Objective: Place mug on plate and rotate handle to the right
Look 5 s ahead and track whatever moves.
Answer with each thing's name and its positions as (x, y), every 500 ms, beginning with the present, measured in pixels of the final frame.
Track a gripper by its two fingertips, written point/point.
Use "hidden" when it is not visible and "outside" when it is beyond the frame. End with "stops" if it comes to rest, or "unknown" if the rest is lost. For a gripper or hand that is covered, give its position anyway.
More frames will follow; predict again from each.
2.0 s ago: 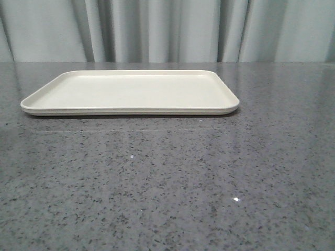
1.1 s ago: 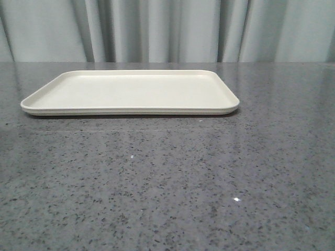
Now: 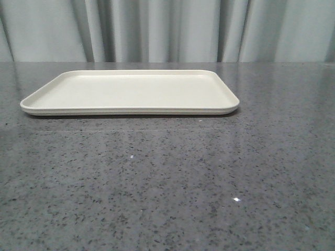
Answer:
white smiley mug with black handle: hidden hidden hidden hidden hidden hidden hidden hidden (124, 49) (134, 71) (135, 71)
left gripper: outside outside outside outside outside outside outside outside (93, 34)/(99, 31) (106, 60)/(113, 57) (107, 60)/(114, 56)

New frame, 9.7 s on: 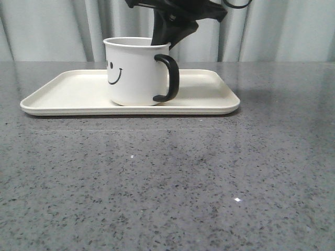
white smiley mug with black handle: (139, 72) (137, 47) (136, 40) (137, 46) (140, 56) (141, 65) (139, 70) (138, 70) stops
right gripper: (154, 54)/(160, 56) (144, 24)/(149, 25) (137, 16)/(143, 17) (135, 23)/(141, 23) (138, 33)/(143, 33) (139, 42)/(145, 42) (138, 48)/(144, 48) (136, 45)/(143, 44) (133, 41)/(144, 37) outside outside

